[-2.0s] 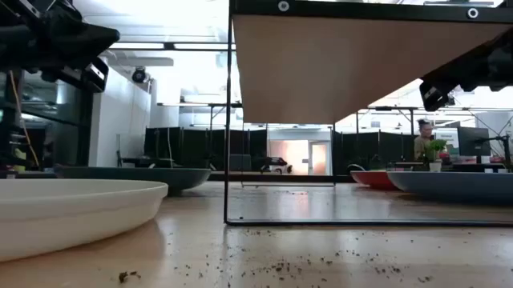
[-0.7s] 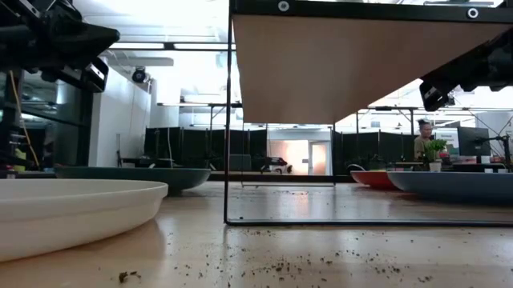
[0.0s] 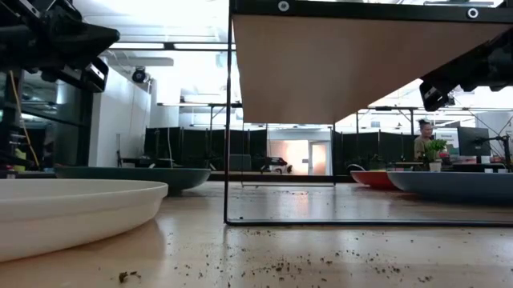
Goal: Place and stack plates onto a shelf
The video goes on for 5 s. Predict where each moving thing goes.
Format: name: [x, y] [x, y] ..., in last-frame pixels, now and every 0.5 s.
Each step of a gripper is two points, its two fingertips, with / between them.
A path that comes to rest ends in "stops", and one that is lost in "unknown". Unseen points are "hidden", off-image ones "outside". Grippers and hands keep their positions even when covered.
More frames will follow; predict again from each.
robot's left gripper: [119, 37]/[119, 37] [119, 37]/[119, 37] [119, 37]/[119, 37] [119, 37]/[119, 37] [119, 37]/[119, 37] [119, 37]/[119, 37] [119, 37]/[119, 37] [119, 37]/[119, 37] [132, 16]/[132, 16] [176, 74]/[178, 72] [181, 90]/[183, 86]
robot's right gripper: [408, 77]/[408, 77] [408, 77]/[408, 77] [408, 77]/[408, 77] [408, 77]/[408, 77] [408, 77]/[408, 77] [408, 77]/[408, 77] [402, 71]/[402, 71] [402, 42]/[402, 42] [399, 49]/[399, 49] [389, 50]/[389, 50] [380, 93]/[380, 93]

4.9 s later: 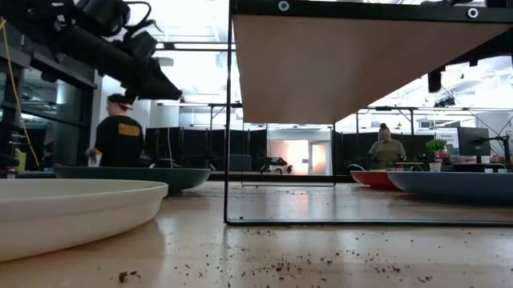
red plate: [396, 179] [396, 179] [396, 179] [398, 179] [400, 179] [409, 163] [379, 115] hidden [361, 11] [367, 14] [369, 14]
robot's left gripper: [179, 98]/[181, 94] [183, 83]/[184, 78] [183, 82]/[185, 76] [183, 82]/[185, 77] [183, 82]/[185, 77] [183, 83]/[185, 77] [181, 87]/[183, 81] [180, 89]/[181, 84] stops
robot's right gripper: [378, 75]/[378, 75] [398, 140]/[406, 146] [395, 168]/[405, 173] [391, 180]/[401, 184] [398, 191]/[404, 192] [390, 169]/[390, 169] [360, 94]/[360, 94] [337, 16]/[337, 16] outside outside outside

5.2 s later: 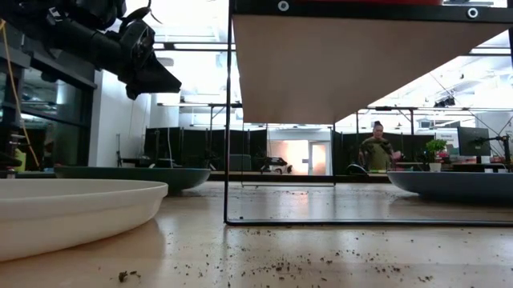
robot's left gripper: [179, 91]/[180, 86] [179, 91]/[180, 86] [179, 91]/[180, 86] [179, 91]/[180, 86] [179, 92]/[180, 87] [182, 86]/[183, 81] [183, 83]/[184, 79] [183, 83]/[184, 79] [179, 120]/[182, 119] [169, 155]/[174, 156] [168, 164]/[173, 166]
robot's right gripper: outside outside outside outside [365, 14]/[365, 15] [384, 41]/[390, 45] [344, 39]/[345, 46] [333, 49]/[335, 55] [332, 41]/[334, 47] [327, 52]/[329, 59] [323, 50]/[325, 57]

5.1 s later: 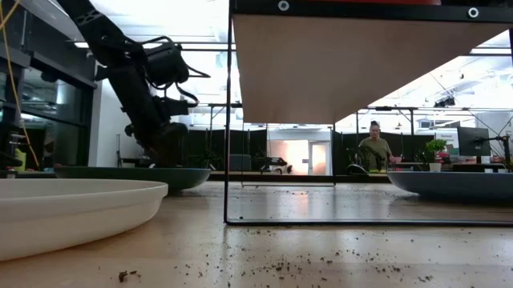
pink plate: hidden hidden hidden hidden hidden [167, 102] [228, 63] [256, 68] [263, 72] [266, 73] [269, 74]
robot's left gripper: [169, 164]/[174, 166] [168, 169]/[172, 171] [165, 176]/[169, 178] [163, 176]/[163, 176] [163, 157]/[163, 157] [184, 97]/[184, 97] [235, 45]/[235, 45] [259, 65]/[259, 65] [258, 64]/[258, 64] [258, 62]/[258, 62] [263, 54]/[263, 54]
robot's right gripper: [323, 50]/[325, 57] [323, 50]/[325, 57] [323, 50]/[325, 57] [323, 50]/[325, 57] [323, 51]/[325, 57] [323, 52]/[325, 59] [326, 40]/[328, 46] [331, 29]/[332, 36] stops

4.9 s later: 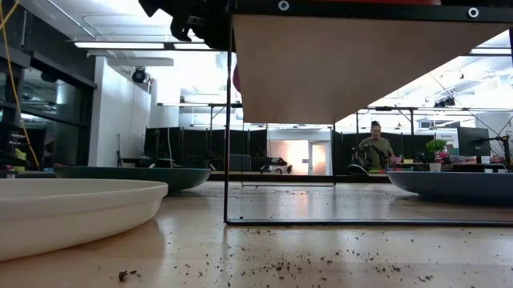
pink plate: [268, 74] [271, 76] hidden [272, 91] [272, 92] [272, 92] [273, 93] hidden hidden hidden hidden
robot's left gripper: [263, 54]/[263, 54] [271, 55]/[270, 55] [279, 83]/[278, 84] [280, 81]/[279, 81] [280, 82]/[279, 82] [280, 83]/[277, 84] [262, 74]/[259, 75] [230, 41]/[227, 35] [212, 39]/[211, 31] [205, 43]/[204, 36] [204, 46]/[204, 40]
robot's right gripper: [332, 28]/[332, 35] [332, 29]/[332, 36] [332, 32]/[333, 39] [332, 32]/[333, 39] [332, 32]/[333, 39] [332, 32]/[333, 39] [332, 33]/[333, 40] [332, 34]/[333, 41] [332, 35]/[333, 42] [332, 35]/[333, 43] [332, 76]/[339, 79]

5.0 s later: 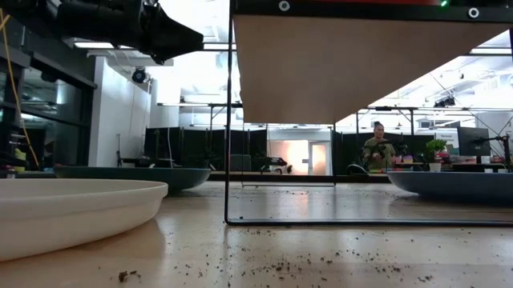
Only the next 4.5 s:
robot's right gripper: [332, 76]/[339, 79] [321, 91]/[327, 96] [318, 89]/[322, 96] [324, 93]/[327, 99] [300, 90]/[302, 92] [284, 112]/[284, 112] [289, 114]/[289, 114] [289, 110]/[289, 110] [292, 94]/[292, 94] [344, 53]/[344, 53]

